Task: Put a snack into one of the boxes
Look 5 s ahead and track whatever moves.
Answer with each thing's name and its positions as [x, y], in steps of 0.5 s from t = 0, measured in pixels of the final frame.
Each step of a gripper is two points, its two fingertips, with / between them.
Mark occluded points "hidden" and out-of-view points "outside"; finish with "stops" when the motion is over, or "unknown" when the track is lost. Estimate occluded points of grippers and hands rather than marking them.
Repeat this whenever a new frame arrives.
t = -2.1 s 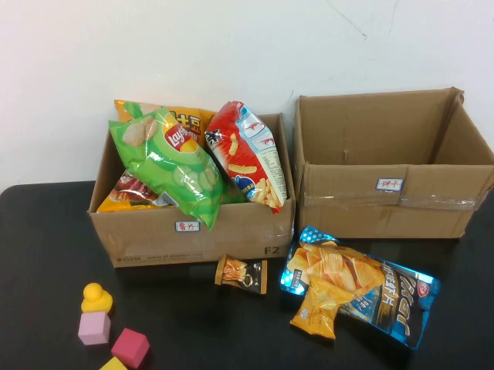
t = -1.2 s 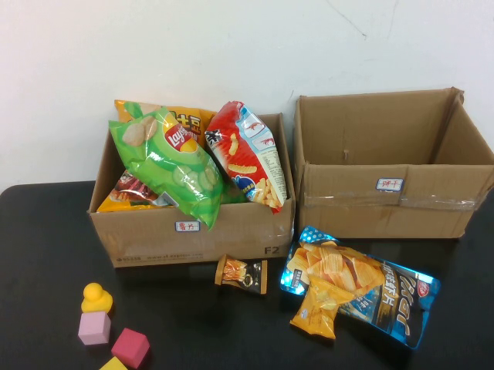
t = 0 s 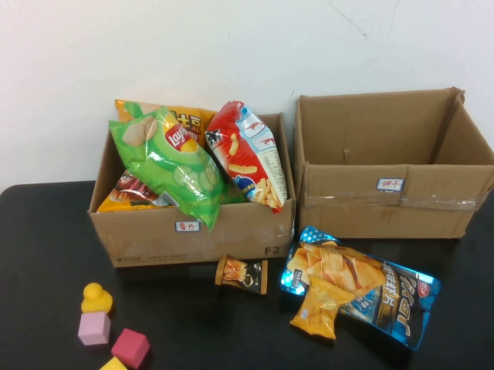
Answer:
small yellow snack packet: [320, 307] [320, 307] [320, 307] [320, 307] [320, 307] [321, 308] [322, 312] [324, 317] [323, 324] [322, 329] [321, 331]
robot's left gripper: outside outside outside outside outside outside outside [121, 368]/[121, 368] stops
robot's right gripper: outside outside outside outside outside [402, 284]/[405, 280] [365, 295]/[390, 262] [360, 302]/[383, 278] [375, 295]/[375, 295] [360, 293]/[384, 274] [352, 300]/[382, 278]

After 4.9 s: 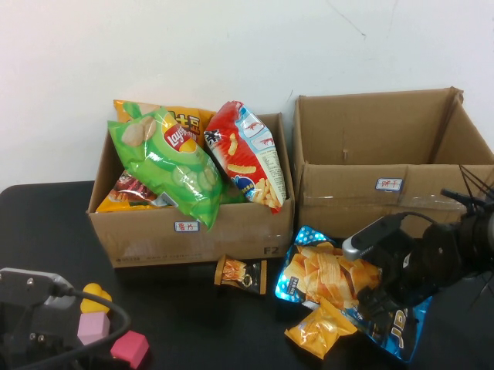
blue chip bag: [354, 291] [356, 298] [374, 295] [369, 255] [326, 205] [267, 164] [207, 123] [184, 107] stops
small yellow snack packet: [322, 329] [320, 340] [316, 360] [315, 368] stops
green Lay's chip bag: [170, 164] [170, 164] [170, 164] [170, 164] [168, 166] [165, 170] [162, 174] stops
robot's left gripper: [123, 366]/[123, 366] [124, 365]/[124, 365] [126, 363]/[126, 363] [130, 359]/[130, 359] [139, 352]/[139, 352] [119, 284]/[120, 284] [123, 278]/[123, 278] [134, 285]/[134, 285] [215, 303]/[216, 303] [266, 319]/[289, 351] [309, 335]/outside
robot's right gripper: [351, 300]/[382, 277] [360, 310]/[381, 295] [381, 318]/[401, 303] [390, 249]/[414, 234] [325, 126]/[349, 115] [267, 40]/[289, 27] [244, 75]/[264, 58] outside outside outside outside

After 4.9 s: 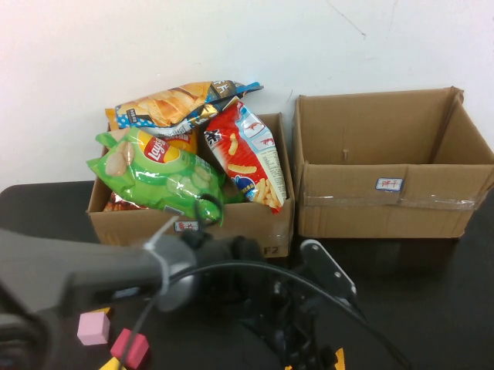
small yellow snack packet: [315, 368] [319, 368] [326, 364] [372, 246] [376, 133] hidden hidden hidden hidden hidden hidden
robot's left gripper: [305, 331]/[332, 367] [300, 359]/outside outside [348, 250]/[352, 258] [357, 94]/[369, 103] [326, 144]/[337, 151] [252, 48]/[252, 48] outside [96, 214]/[96, 214] [22, 312]/[22, 312] outside

